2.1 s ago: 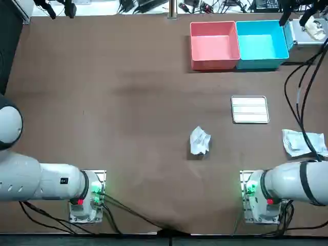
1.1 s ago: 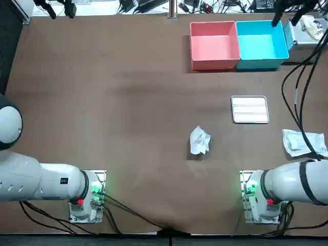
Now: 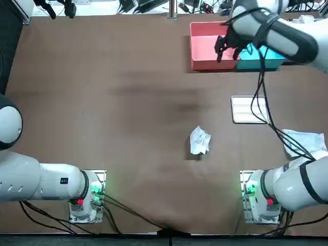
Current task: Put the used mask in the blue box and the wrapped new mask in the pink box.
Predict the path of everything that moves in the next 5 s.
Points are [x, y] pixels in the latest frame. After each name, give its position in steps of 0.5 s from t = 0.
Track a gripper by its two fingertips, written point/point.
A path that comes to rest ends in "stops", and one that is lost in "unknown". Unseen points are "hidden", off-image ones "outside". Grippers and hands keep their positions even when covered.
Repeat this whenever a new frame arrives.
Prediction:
crumpled used mask: [200, 141] [200, 141] [200, 141] [200, 141] [200, 141] [200, 141] [200, 140] [200, 132] [202, 111] [211, 88] [224, 65]
right gripper: [219, 62]/[235, 59] [200, 80]/[216, 78] [194, 95]/[208, 94] [187, 110]/[201, 110] [183, 124]/[197, 124] [186, 132]/[198, 133] [190, 136]/[198, 136] [194, 127]/[196, 127] [198, 104]/[201, 104] [208, 80]/[211, 80] [221, 56]/[224, 56]

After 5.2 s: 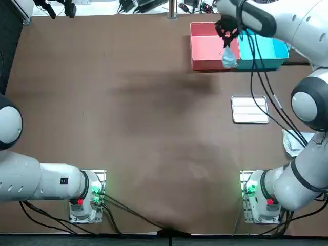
crumpled used mask: [229, 57] [249, 43] [256, 36] [261, 33] [256, 40] [246, 47] stops
right gripper: [225, 48]/[229, 48] [244, 34]/[248, 34] [252, 28]/[255, 28] [257, 26]/[259, 26] [256, 32]/[262, 30] [257, 35]/[270, 32] [269, 41]/[284, 39] [281, 56]/[297, 54] [292, 80]/[310, 77] [300, 98]/[314, 93] [307, 112]/[318, 106]

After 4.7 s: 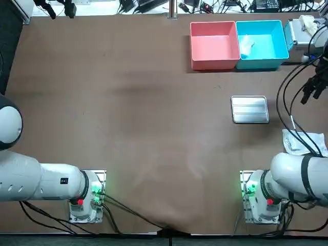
right gripper: [303, 104]/[315, 98] [309, 116]/[320, 110] [315, 129]/[324, 122] [316, 137]/[319, 125] [321, 143]/[323, 129] [319, 147]/[322, 133] [321, 152]/[323, 139] [322, 155]/[322, 143] [316, 158]/[316, 147] [315, 156]/[315, 146] [314, 154]/[314, 146]

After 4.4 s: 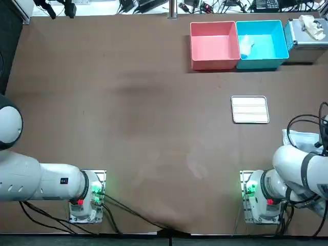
wrapped new mask: [305, 143] [305, 143] [306, 142] [306, 141] [307, 138] [310, 120] [312, 89] [302, 56] [277, 33] [252, 25] [235, 28]
right gripper: [316, 156]/[316, 146] [314, 154]/[314, 146] [312, 153]/[313, 146] [311, 151]/[311, 147] [313, 146]/[313, 143] [317, 128]/[318, 125] [320, 97]/[321, 94] [309, 64]/[310, 61] [281, 41]/[283, 38] [255, 33]/[256, 30] [237, 36]/[238, 32]

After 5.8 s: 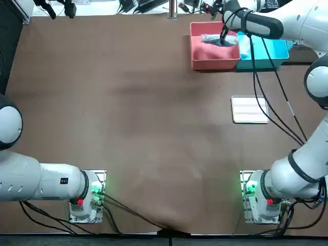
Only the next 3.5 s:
wrapped new mask: [219, 40] [217, 43] [212, 50] stops
right gripper: [221, 44]/[222, 39] [218, 45]/[210, 24] [215, 50]/[209, 29] [228, 42]/[228, 25] [240, 33]/[247, 21] [253, 25]/[265, 17] [263, 24]/[279, 18] [274, 23]/[293, 19]

